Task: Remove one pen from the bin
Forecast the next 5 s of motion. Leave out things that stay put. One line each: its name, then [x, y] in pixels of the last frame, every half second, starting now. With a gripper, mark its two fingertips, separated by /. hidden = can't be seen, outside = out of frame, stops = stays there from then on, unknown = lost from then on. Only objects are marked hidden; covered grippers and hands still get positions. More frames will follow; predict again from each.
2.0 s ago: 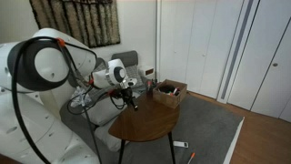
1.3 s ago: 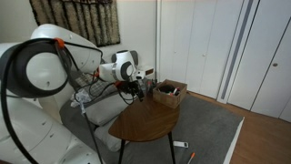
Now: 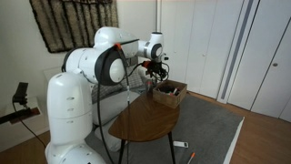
gripper: [161, 81]/[152, 78] [158, 81]/[148, 77] [156, 83]/[149, 79] [157, 82]/[152, 80] [157, 83]/[153, 81] [156, 84]/[152, 82] [154, 83]/[152, 82] [153, 81]/[153, 81] [154, 80]/[150, 78] [155, 84]/[147, 80] [155, 85]/[148, 82]

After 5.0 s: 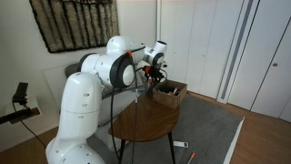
thin grey pen: [149, 89] [149, 89] [149, 89] [149, 89] [149, 89] [149, 89] [149, 89] [149, 88] [149, 80] [150, 82] [152, 98]
gripper: [155, 85]/[148, 82] [155, 85]/[149, 82] [155, 84]/[150, 82] [155, 85]/[150, 83] [154, 85]/[150, 84] [154, 85]/[150, 83] [154, 84]/[151, 83] [153, 83]/[152, 83] [152, 74]/[151, 74] [151, 71]/[149, 71] [155, 94]/[153, 93]

